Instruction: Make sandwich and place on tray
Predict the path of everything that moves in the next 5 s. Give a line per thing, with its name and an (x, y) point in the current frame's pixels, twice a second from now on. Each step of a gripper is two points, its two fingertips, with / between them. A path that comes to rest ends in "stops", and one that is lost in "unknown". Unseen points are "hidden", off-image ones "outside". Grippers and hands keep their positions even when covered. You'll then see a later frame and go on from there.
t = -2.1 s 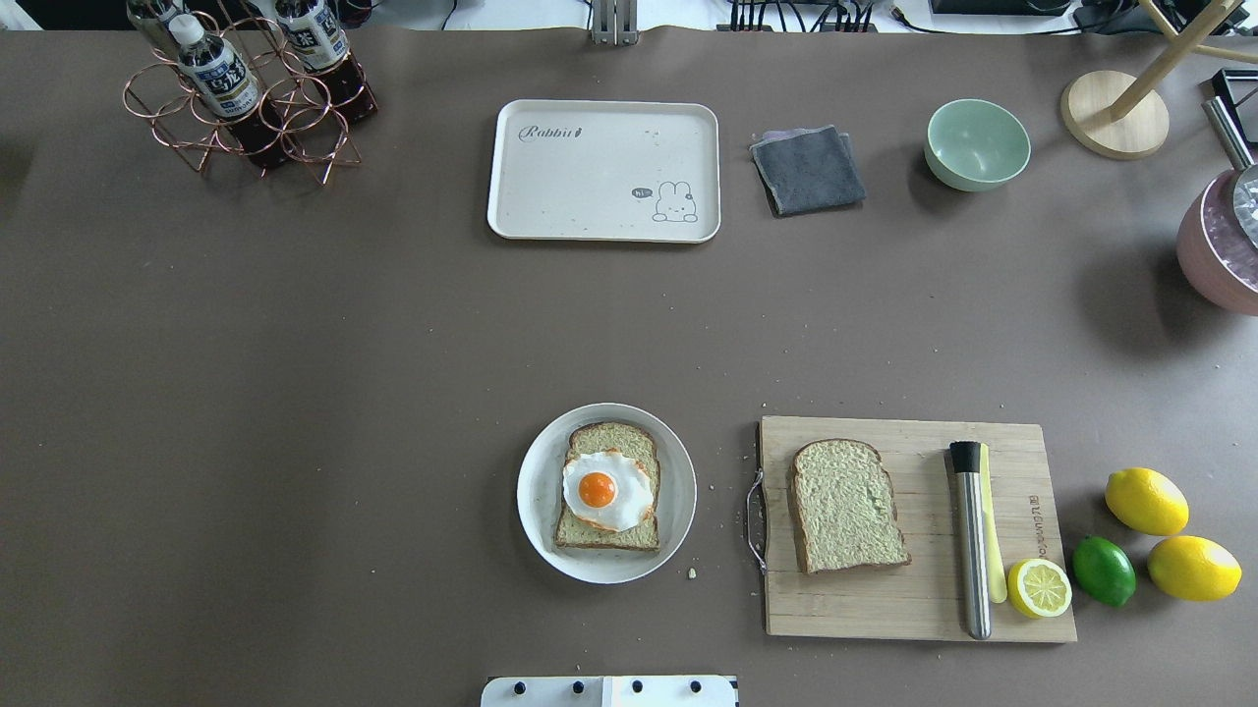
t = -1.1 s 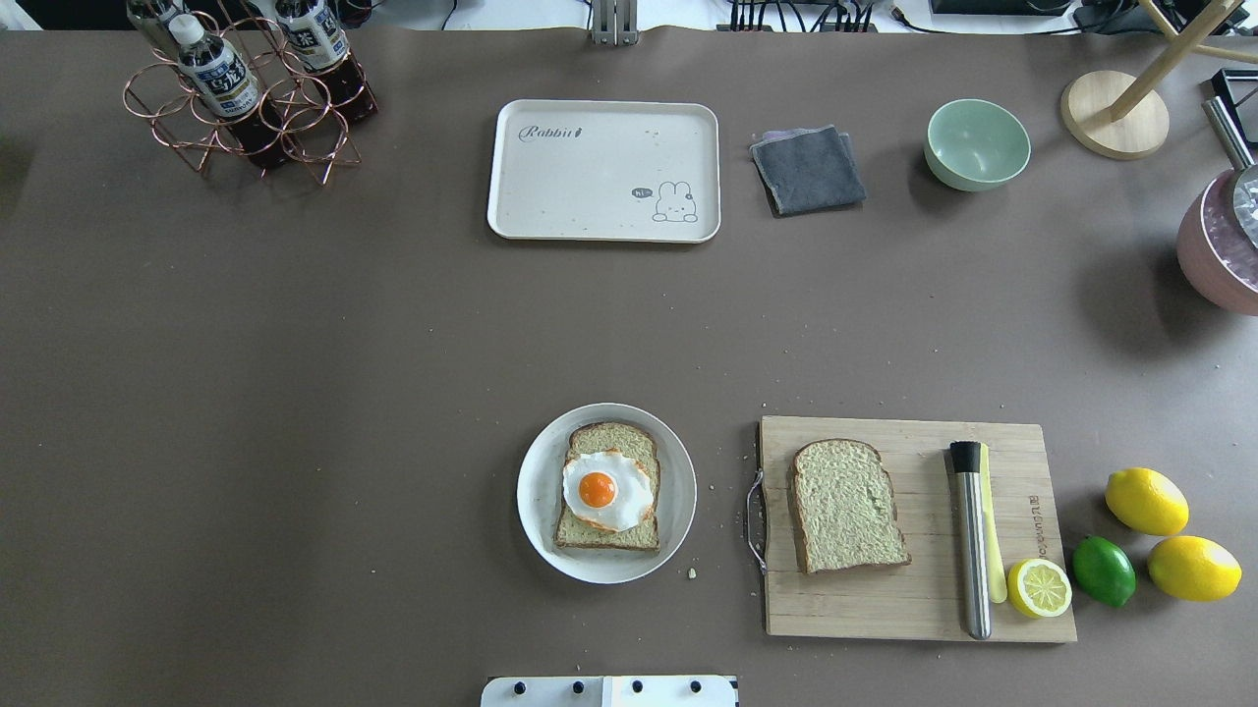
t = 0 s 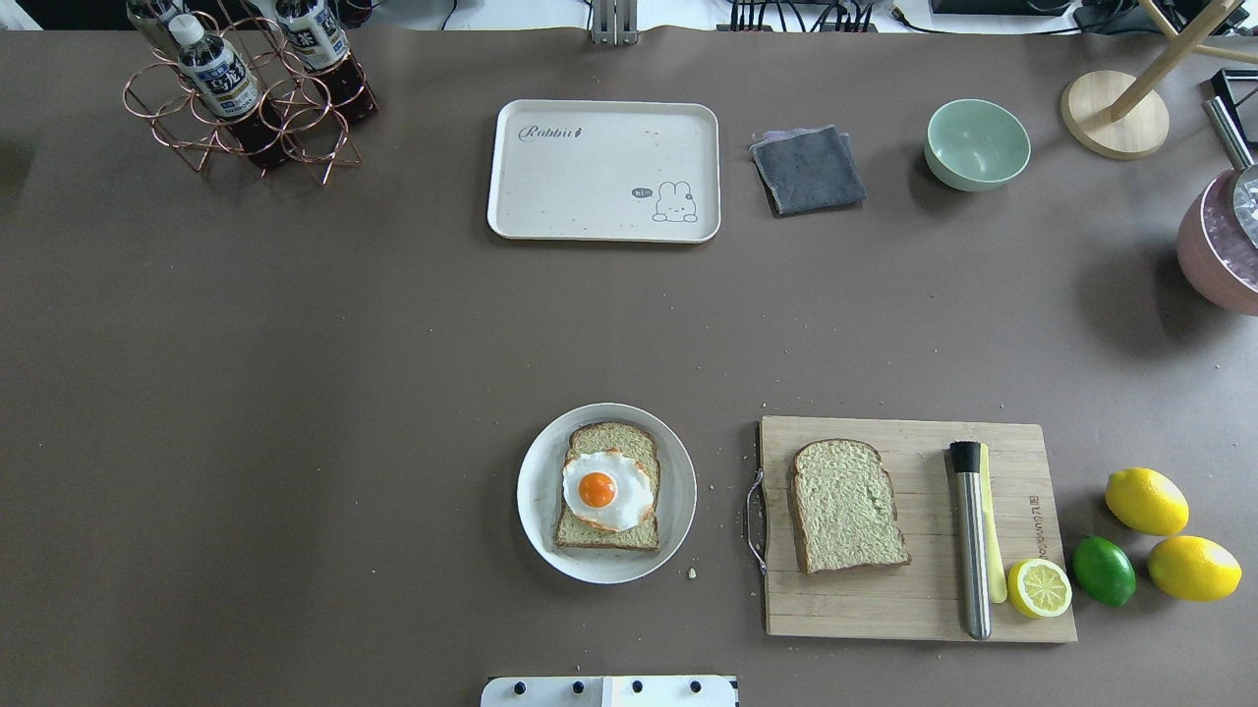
plain bread slice: (847, 507) (847, 507) (847, 507) (847, 507) (847, 507) (847, 507) (847, 507) (847, 507) (846, 507) (825, 502) (771, 482)
robot's right gripper: outside outside outside outside outside (1077, 398)/(1131, 402) (914, 454)/(969, 458) (864, 485)/(916, 484) (854, 498)/(898, 496) (871, 492)/(877, 492) (834, 468)/(838, 468)

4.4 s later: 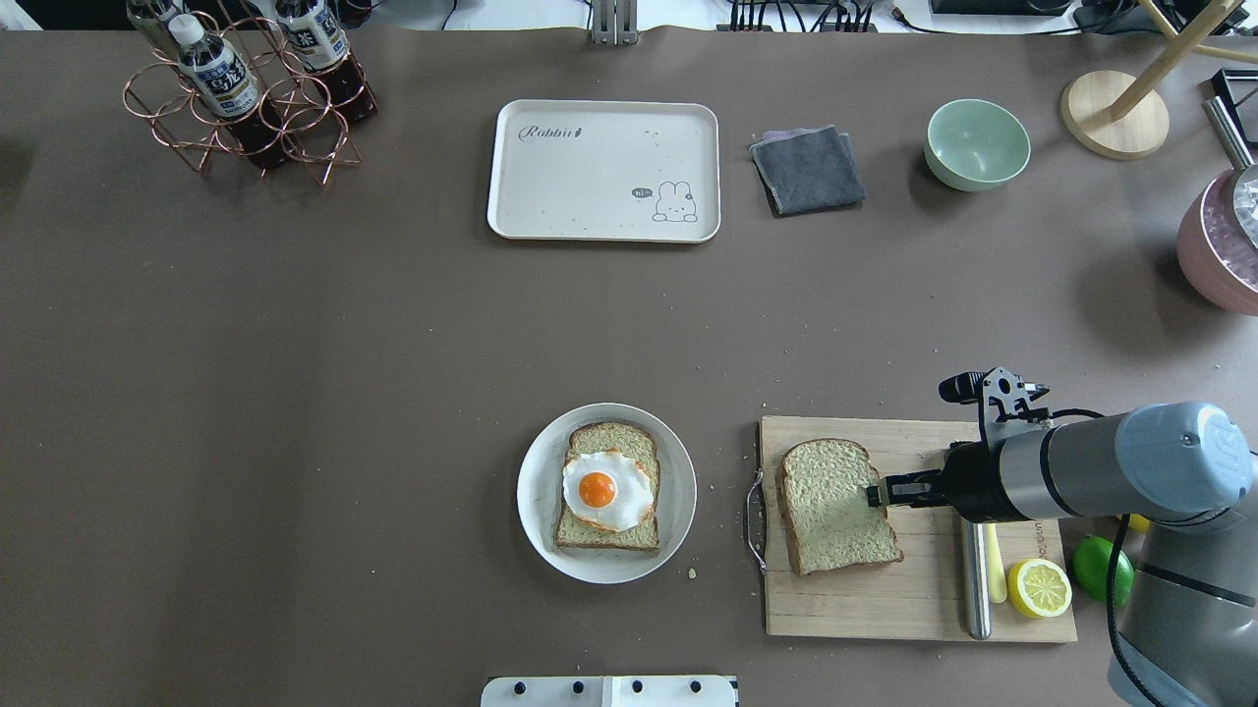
plain bread slice: (837, 507) (784, 486) (730, 466) (679, 466) (629, 482) (617, 485) stops
robot's left gripper: outside outside outside outside outside outside (12, 318)/(79, 311) (197, 370)/(263, 359) (369, 430)/(440, 421) (474, 473)/(537, 468) (510, 502)/(542, 498)
robot's right gripper: (866, 495)/(879, 494) (852, 475)/(857, 475) (747, 447)/(751, 447) (665, 460)/(669, 461) (651, 464)/(666, 471) (660, 414)/(712, 444) (775, 327)/(829, 365) (993, 292)/(1046, 320) (1141, 313)/(1189, 332) (1161, 331)/(1209, 348) (1162, 332)/(1210, 349)

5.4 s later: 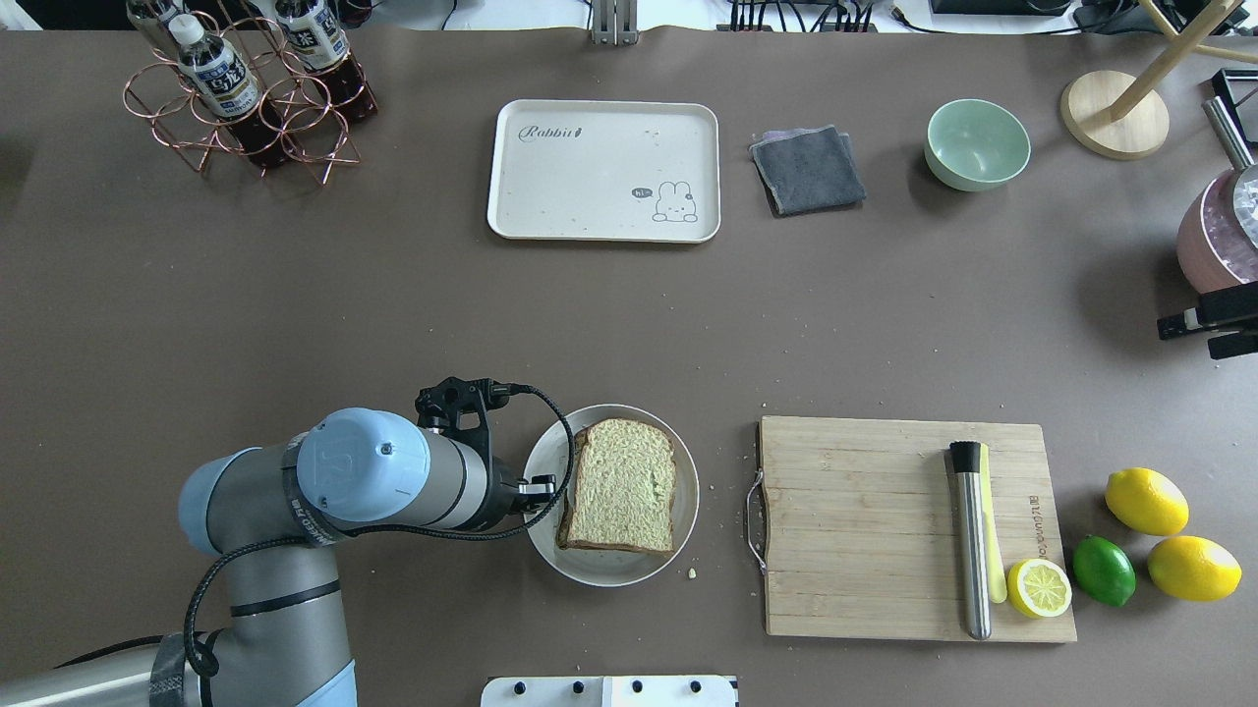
plain bread slice: (621, 487) (631, 476) (635, 389) (631, 220) (625, 149) stops
round white plate: (609, 495) (617, 484) (619, 401) (618, 235) (612, 164) stops
bread slice with egg: (611, 489) (621, 478) (625, 396) (624, 233) (618, 164) stops
robot's left gripper: (527, 505)/(531, 505) (537, 476)/(540, 475) (542, 357)/(544, 356) (554, 251)/(556, 250) (553, 203)/(555, 201) (530, 203)/(561, 174) (424, 196)/(475, 159) (227, 191)/(297, 182) outside/(64, 217) outside outside
robot's right gripper: (1161, 332)/(1209, 350) (1161, 333)/(1208, 350) (1159, 331)/(1207, 348) (1157, 327)/(1204, 344) (1151, 322)/(1198, 338) (1145, 316)/(1192, 332) (1163, 305)/(1210, 323) (1187, 289)/(1235, 309) (1231, 278)/outside outside outside

